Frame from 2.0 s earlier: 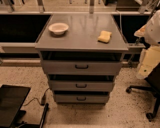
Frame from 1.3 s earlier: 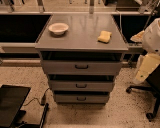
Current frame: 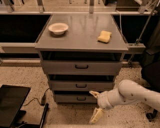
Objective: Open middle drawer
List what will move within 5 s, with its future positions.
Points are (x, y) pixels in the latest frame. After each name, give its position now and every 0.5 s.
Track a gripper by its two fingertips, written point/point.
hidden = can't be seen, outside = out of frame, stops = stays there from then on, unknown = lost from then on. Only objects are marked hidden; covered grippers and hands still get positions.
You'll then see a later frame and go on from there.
robot gripper: (90, 92)/(91, 123) (83, 94)/(83, 122) (83, 95)/(82, 122) (91, 92)/(87, 117) (97, 87)/(91, 110) (101, 82)/(92, 104) (100, 77)/(92, 98) (99, 76)/(90, 95) (99, 78)/(90, 97) (100, 80)/(90, 99) (102, 82)/(91, 101)

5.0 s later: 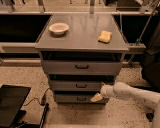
robot gripper: (102, 82)/(91, 101) (101, 80)/(89, 99) (100, 79)/(87, 96) (98, 77)/(87, 95) (97, 77)/(86, 95) (96, 78)/(86, 95) (96, 78)/(87, 90) (95, 79)/(88, 88) (94, 80)/(89, 87) (94, 81)/(89, 88) (93, 81)/(89, 88)

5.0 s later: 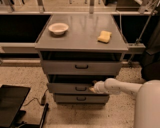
gray drawer with black handle: (81, 86) (81, 86) (81, 86) (81, 87) (82, 88) (81, 88) (81, 88) (81, 90) (81, 91) (81, 92) (81, 93)
robot gripper: (93, 81)/(89, 88) (93, 82)/(89, 88) (92, 83)/(89, 89) (93, 84)/(89, 90) (93, 86)/(89, 92) (93, 87)/(89, 92) (93, 88)/(89, 94) (93, 92)/(89, 98) (93, 94)/(89, 100) (93, 96)/(89, 102) (93, 98)/(89, 104)

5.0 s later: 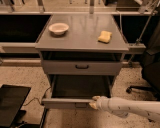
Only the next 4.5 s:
gray drawer with black handle: (81, 93) (81, 93) (81, 94) (81, 95) (81, 95) (81, 96) stops
robot gripper: (93, 98)/(89, 104) (93, 98)/(89, 104) (94, 101)/(90, 106) (94, 102)/(90, 108) (94, 104)/(90, 110) (95, 105)/(90, 111) (95, 106)/(90, 112) (95, 106)/(90, 112) (98, 105)/(88, 115) (103, 104)/(85, 120)

